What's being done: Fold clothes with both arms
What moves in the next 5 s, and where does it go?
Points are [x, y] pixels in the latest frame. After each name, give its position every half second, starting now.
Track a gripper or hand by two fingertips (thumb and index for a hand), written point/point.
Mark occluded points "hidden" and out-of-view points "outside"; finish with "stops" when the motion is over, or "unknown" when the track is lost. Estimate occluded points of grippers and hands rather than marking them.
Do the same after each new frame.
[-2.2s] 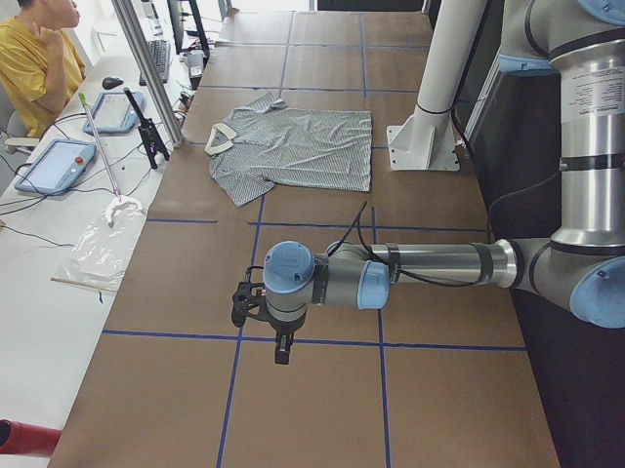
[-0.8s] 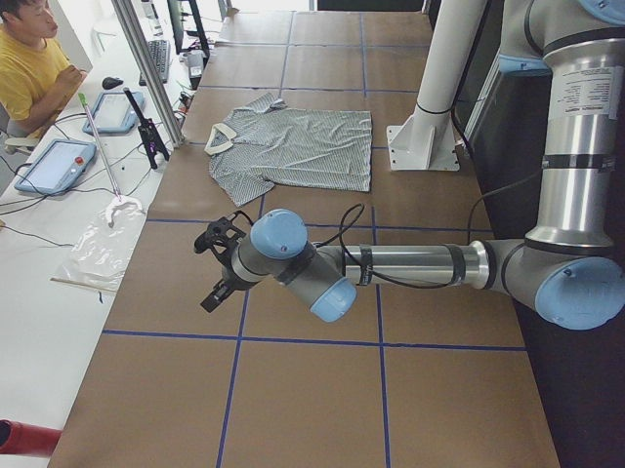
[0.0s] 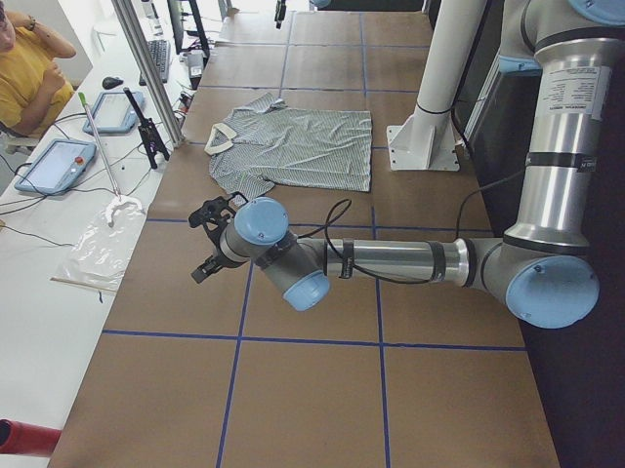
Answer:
reacher stick with green handle: [103, 156] [103, 156] [102, 156] [101, 151] [99, 147] [98, 144] [98, 140] [97, 137] [82, 130] [67, 123] [62, 112]
hand on the left: [53, 65]/[54, 61] [56, 76]/[61, 78] [59, 86]/[68, 94] [63, 87]/[71, 94] [67, 87]/[75, 94] [70, 89]/[77, 95] [72, 90]/[79, 96] [74, 92]/[81, 97] [70, 92]/[77, 97] [67, 93]/[74, 97] [63, 101]/[69, 104]
hand on the right: [10, 20]/[3, 15] [40, 50]/[42, 49] [69, 78]/[78, 82] [73, 80]/[83, 82] [76, 82]/[87, 82] [77, 82]/[88, 81] [76, 82]/[86, 80] [74, 81]/[85, 79] [73, 80]/[84, 79] [72, 80]/[82, 80] [73, 75]/[84, 75]
robot's left gripper: [202, 274]/[232, 253] [202, 271]/[232, 251] [203, 272]/[232, 251] [203, 272]/[232, 251] [203, 272]/[232, 252] [203, 272]/[233, 252] [203, 272]/[233, 252] [203, 272]/[233, 251] [203, 272]/[233, 251] [203, 271]/[233, 251] [204, 255]/[233, 236]
robot's right gripper: [280, 30]/[278, 24] [261, 67]/[265, 60] [261, 87]/[264, 82] [266, 95]/[269, 90] [268, 98]/[271, 92] [268, 97]/[270, 94] [263, 95]/[263, 95] [258, 104]/[258, 104] [254, 118]/[254, 118] [252, 122]/[255, 119] [247, 114]/[254, 103]

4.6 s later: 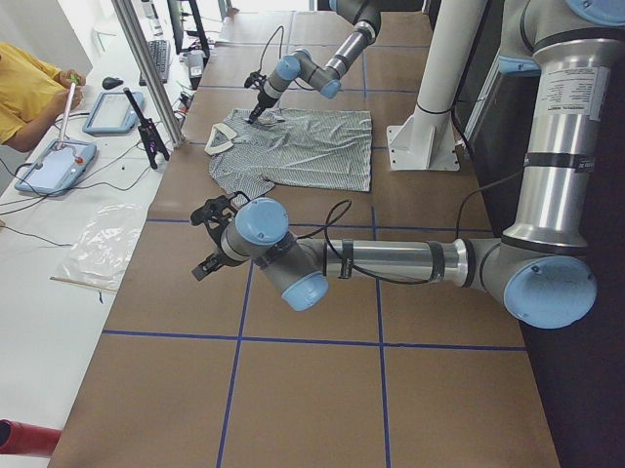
reacher stick with green handle: [64, 122] [62, 110] [62, 100] [66, 96] [66, 96] [60, 101] [51, 108] [45, 111] [39, 112] [35, 112] [33, 112]
hand on the left: [66, 93]/[73, 97] [63, 103]/[69, 106] [61, 109]/[66, 112] [61, 109]/[67, 112] [60, 101]/[67, 106] [58, 88]/[64, 94] [58, 89]/[61, 95] [56, 90]/[59, 96] stops
hand on the right: [71, 80]/[82, 80] [74, 74]/[84, 73] [76, 69]/[86, 68] [77, 64]/[87, 63] [77, 60]/[87, 60] [75, 59]/[85, 60] [74, 60]/[84, 60] [74, 61]/[86, 61] [75, 61]/[88, 63] [77, 62]/[91, 64] [79, 63]/[95, 65]
robot's left gripper: [203, 271]/[233, 251] [205, 250]/[233, 231] [208, 207]/[226, 186] [214, 183]/[226, 162] [228, 195]/[235, 177] [233, 206]/[238, 192] [234, 206]/[237, 197] [235, 208]/[238, 198] [236, 208]/[239, 200] [237, 205]/[238, 203] [237, 193]/[238, 193]
robot's right gripper: [251, 123]/[255, 118] [246, 111]/[253, 99] [247, 83]/[250, 71] [255, 60]/[255, 51] [264, 52]/[264, 45] stops

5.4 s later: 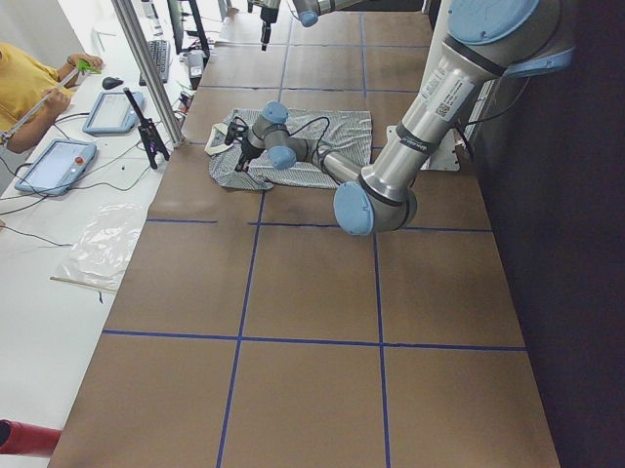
hand on the left: [54, 90]/[58, 94] [54, 90]/[58, 94] [55, 90]/[59, 94] [55, 90]/[59, 94] [56, 90]/[61, 93] [59, 89]/[66, 92] [62, 89]/[71, 91] [63, 89]/[74, 90] [64, 89]/[76, 90] [62, 88]/[73, 91] [58, 87]/[68, 90]
hand on the right: [81, 63]/[98, 66] [82, 63]/[99, 65] [82, 62]/[99, 64] [82, 62]/[100, 62] [83, 62]/[100, 61] [84, 62]/[101, 61] [85, 62]/[103, 61] [87, 62]/[105, 60] [88, 62]/[105, 58] [87, 60]/[98, 54] [88, 56]/[98, 49]
robot's left gripper: [239, 170]/[239, 170] [250, 148]/[250, 148] [256, 149]/[257, 140] [264, 144]/[269, 128] [291, 143]/[299, 126] [324, 162]/[331, 144] [353, 182]/[355, 171] [362, 193]/[363, 183] [366, 194]/[367, 185] [369, 193]/[369, 187] [369, 188]/[369, 188]
robot's right gripper: [265, 52]/[264, 44] [265, 52]/[264, 45] [265, 52]/[264, 45] [267, 54]/[267, 48] [304, 72]/[306, 67] [345, 91]/[347, 85] [355, 96]/[357, 91] stops

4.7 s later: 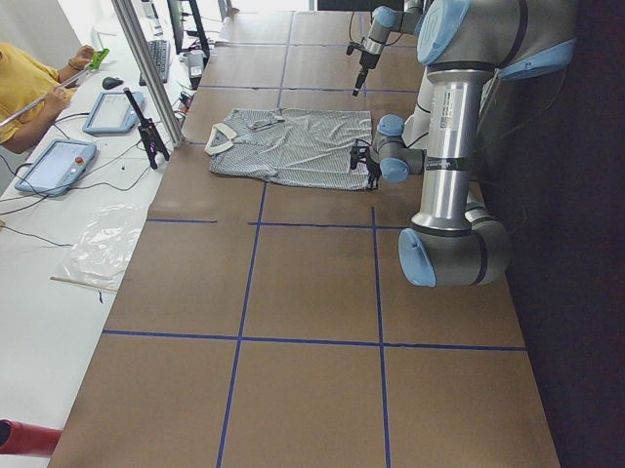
hand on the left: [61, 88]/[71, 92] [56, 86]/[65, 90] [55, 85]/[62, 89] [54, 85]/[62, 89] [51, 87]/[59, 90] stops
robot's left gripper: [369, 189]/[369, 189] [369, 186]/[369, 185] [369, 179]/[369, 179] [369, 177]/[369, 176] [369, 176]/[369, 176] [370, 176]/[370, 176] [370, 169]/[370, 169] [381, 136]/[381, 136] [360, 123]/[360, 123] [310, 125]/[310, 125] [277, 135]/[277, 135]
robot's right gripper: [355, 96]/[357, 91] [357, 99]/[359, 94] [361, 108]/[364, 103] [361, 113]/[364, 108] [363, 115]/[366, 111] [365, 115]/[366, 112] [365, 107]/[365, 107] [373, 75]/[373, 75] [366, 62]/[366, 61] [331, 64]/[331, 64] [294, 68]/[294, 68]

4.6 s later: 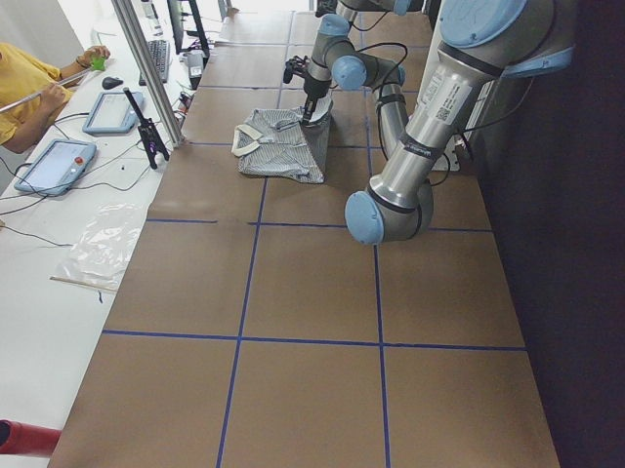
robot's left gripper: [303, 125]/[303, 125] [274, 138]/[274, 138] [257, 156]/[257, 156] [249, 175]/[249, 174] [248, 178]/[250, 174] [258, 172]/[267, 156] [296, 180]/[303, 163] [316, 182]/[318, 174] [317, 182]/[318, 176] stops
robot's right gripper: [324, 64]/[325, 64] [290, 70]/[290, 70] [268, 91]/[268, 91] [263, 102]/[263, 102] [262, 101]/[263, 101] [258, 96]/[263, 88] [261, 90]/[267, 80] stops

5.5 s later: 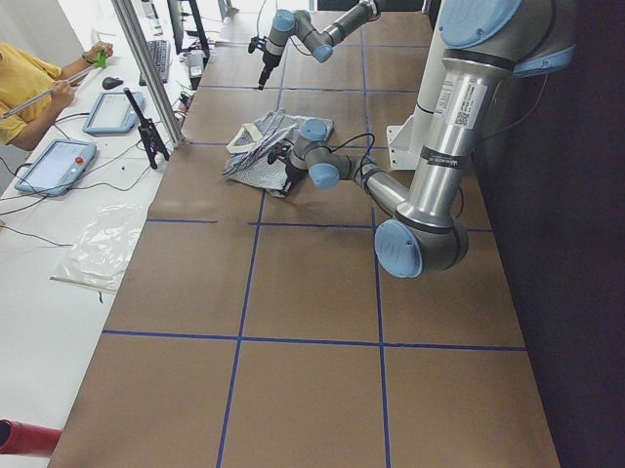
striped polo shirt: [275, 152] [262, 171] [254, 180] [250, 183] [250, 183] [250, 183] [255, 176] [262, 166] [268, 158] [271, 155] [274, 153]
robot's left gripper: [287, 194]/[287, 194] [218, 213]/[218, 212] [188, 219]/[190, 217] [180, 220]/[196, 209] [181, 218]/[198, 206] [181, 219]/[199, 206] [182, 218]/[199, 206] [184, 215]/[202, 203] [187, 211]/[204, 199] [191, 210]/[209, 198] [193, 211]/[210, 198]
robot's right gripper: [262, 90]/[268, 80] [261, 91]/[267, 80] [260, 93]/[267, 83] [254, 110]/[263, 105] [248, 135]/[257, 131] [252, 144]/[260, 140] [257, 144]/[258, 143] [263, 134]/[264, 133] [288, 121]/[289, 121] [296, 119]/[298, 118] [300, 121]/[305, 111]

